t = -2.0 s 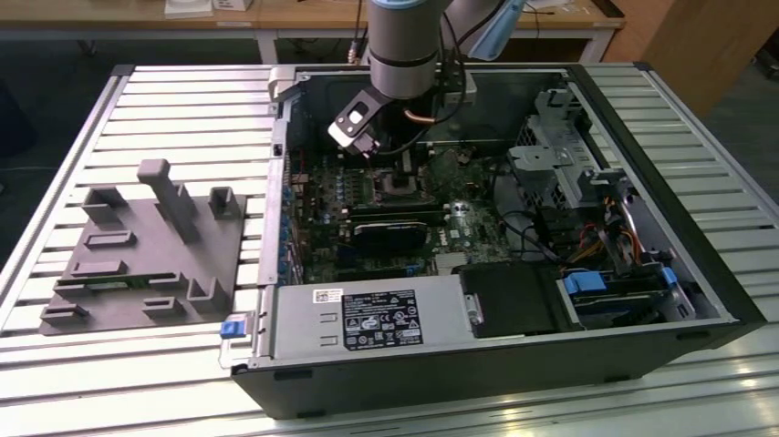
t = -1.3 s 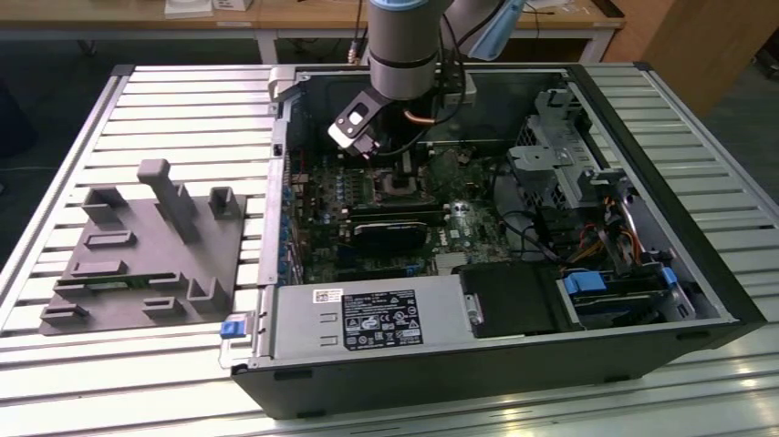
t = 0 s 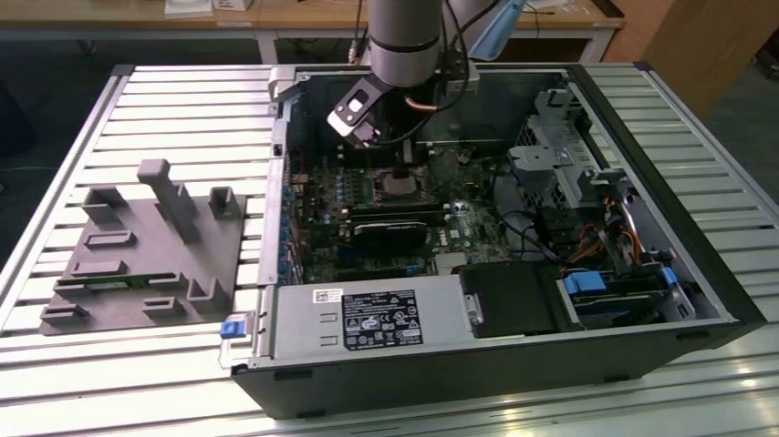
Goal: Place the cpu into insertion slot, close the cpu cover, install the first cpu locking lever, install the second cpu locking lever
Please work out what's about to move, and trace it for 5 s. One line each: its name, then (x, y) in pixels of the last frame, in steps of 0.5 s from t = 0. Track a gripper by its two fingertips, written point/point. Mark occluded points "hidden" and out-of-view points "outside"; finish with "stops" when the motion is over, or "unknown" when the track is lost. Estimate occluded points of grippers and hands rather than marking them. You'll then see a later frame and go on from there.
gripper: (402, 182)/(402, 182) (403, 175)/(403, 175) (403, 169)/(403, 169) (404, 164)/(404, 164) (404, 163)/(404, 163) (404, 162)/(404, 162) (404, 162)/(404, 162) (404, 160)/(404, 160) (404, 160)/(404, 159) (408, 159)/(408, 159) (419, 159)/(419, 158)

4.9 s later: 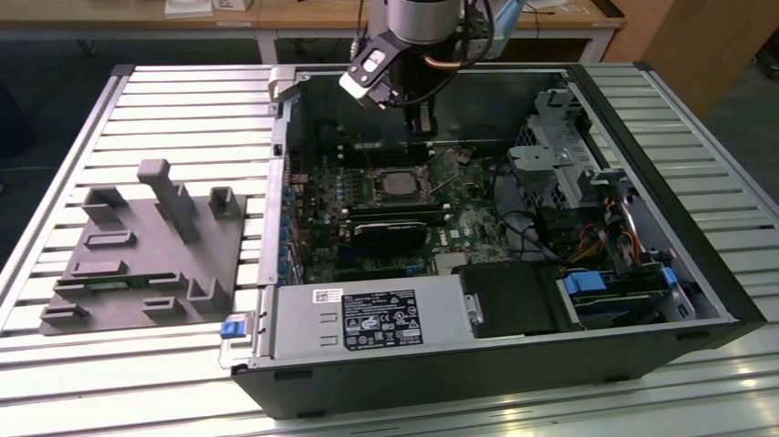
gripper: (417, 159)/(416, 159) (428, 158)/(428, 158) (442, 158)/(441, 157) (456, 157)/(456, 157) (469, 156)/(469, 156) (474, 156)/(474, 156) (475, 159)/(474, 159) (474, 162)/(474, 161) (474, 163)/(474, 162) (472, 166)/(472, 166) (470, 170)/(470, 170)

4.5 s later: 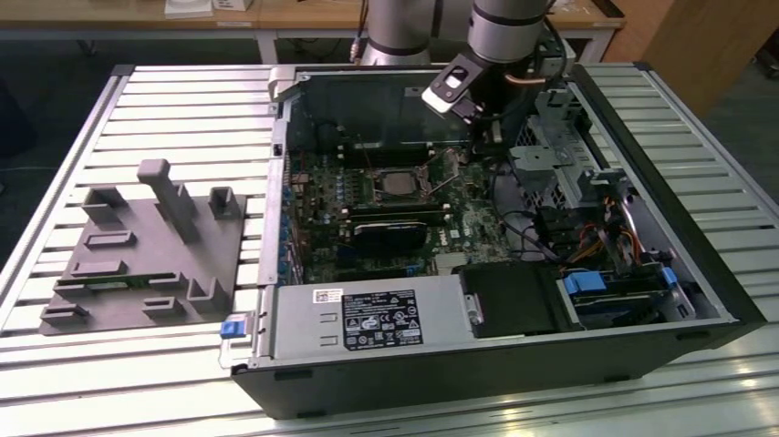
metal cpu socket cover: (442, 171) (442, 171) (442, 171) (442, 171) (442, 171) (439, 170) (436, 168) (432, 167) (427, 166) (423, 166) (419, 167)
gripper: (472, 166)/(472, 166) (470, 170)/(470, 170) (470, 171)/(470, 170) (468, 171)/(468, 171) (463, 171)/(463, 171) (458, 171)/(458, 171) (451, 172)/(451, 171) (445, 172)/(444, 172) (438, 172)/(438, 172) (432, 173)/(432, 173) (428, 173)/(428, 173)

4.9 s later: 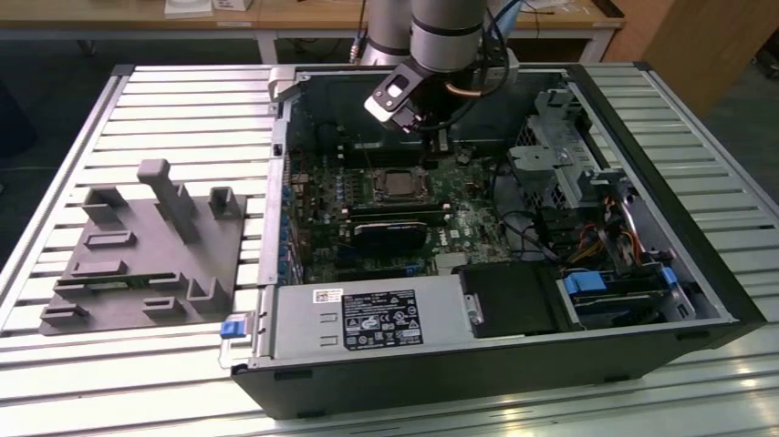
metal cpu socket cover: (420, 166) (414, 172) (408, 177) (402, 182) stops
gripper: (429, 173)/(429, 173) (426, 174)/(426, 174) (421, 175)/(421, 175) (415, 177)/(415, 176) (409, 179)/(409, 178) (405, 181)/(405, 180) stops

